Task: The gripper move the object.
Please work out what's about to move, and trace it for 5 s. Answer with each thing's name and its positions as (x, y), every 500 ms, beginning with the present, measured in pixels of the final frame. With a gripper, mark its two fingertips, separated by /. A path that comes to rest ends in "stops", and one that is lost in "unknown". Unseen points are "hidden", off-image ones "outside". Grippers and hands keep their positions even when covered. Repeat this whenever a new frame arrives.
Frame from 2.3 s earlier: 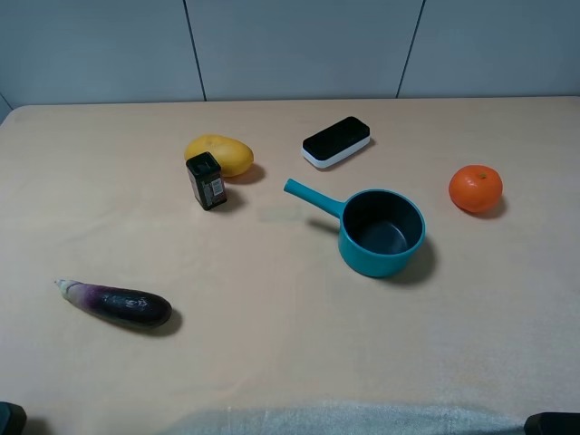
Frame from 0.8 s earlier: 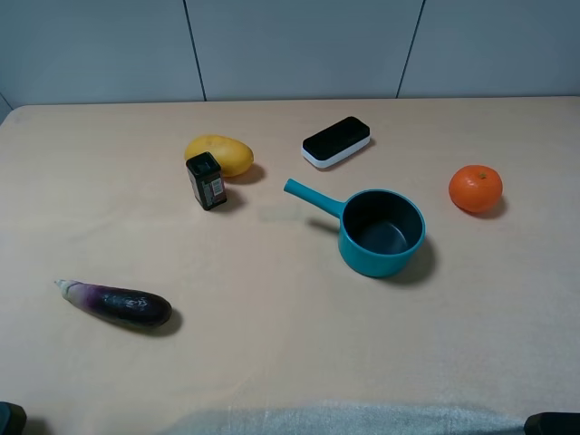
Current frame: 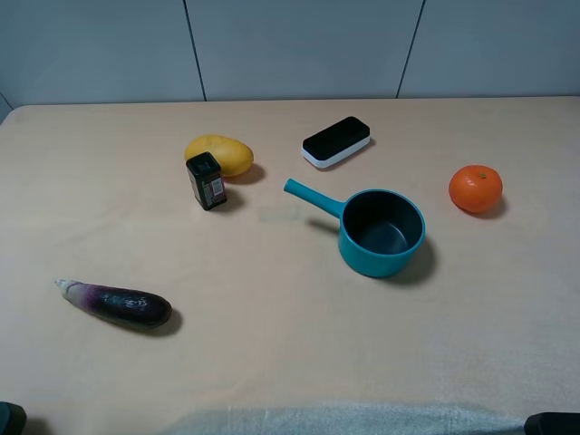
black robot gripper: outside outside outside outside outside (42, 176)/(2, 231) (55, 197)/(11, 255) (68, 217)/(20, 279) (80, 235)/(27, 299) (84, 240)/(30, 302) (94, 253)/(38, 312)

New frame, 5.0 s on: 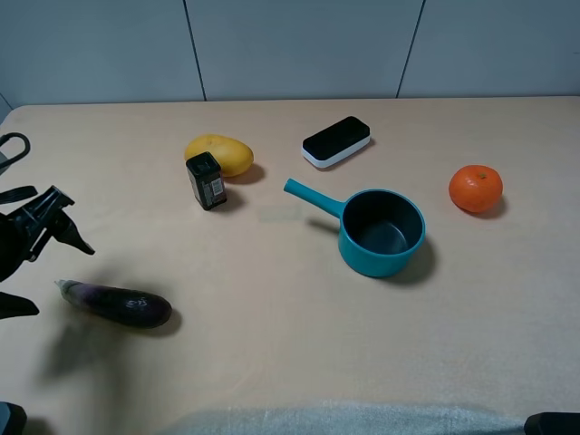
purple eggplant: (116, 304) (116, 304) (116, 304) (116, 304) (118, 302) (127, 290) (133, 281) (134, 282) (135, 283) (136, 265) (136, 244)
black robot gripper: (93, 253)/(37, 312) (101, 258)/(48, 316) (108, 257)/(57, 314) (125, 267)/(71, 322) (141, 271)/(86, 324) (148, 252)/(100, 304) (147, 254)/(102, 303) (142, 258)/(106, 297) (137, 262)/(110, 290) (137, 244)/(112, 270) (137, 221)/(113, 248)

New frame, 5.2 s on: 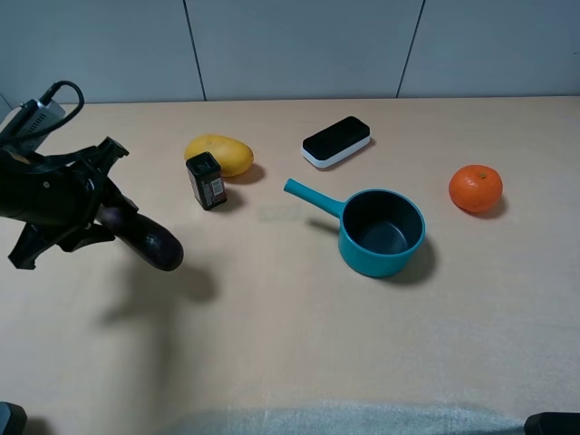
purple eggplant: (137, 234) (146, 209) (141, 213) (116, 216) (92, 219) (99, 204) (131, 183) (145, 179) (151, 182) (152, 188) (152, 188)
black robot gripper: (138, 210)/(113, 237) (146, 180)/(120, 206) (147, 179)/(121, 198) (131, 185)/(103, 197) (115, 192)/(85, 196) (124, 183)/(94, 183) (153, 166)/(127, 167) (165, 166)/(142, 164) (170, 169)/(146, 168) (173, 178)/(150, 177) (173, 178)/(150, 177)

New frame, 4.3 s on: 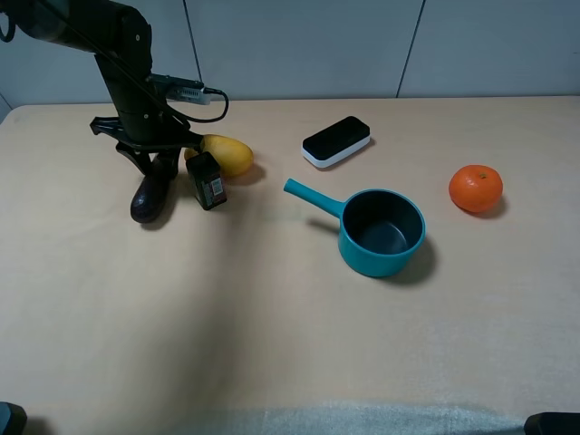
black robot gripper: (173, 178)/(150, 177) (173, 178)/(150, 177) (173, 178)/(150, 177) (170, 161)/(134, 158) (166, 144)/(119, 139) (162, 128)/(104, 119) (127, 113)/(59, 104) (59, 160)/(17, 150) outside outside outside

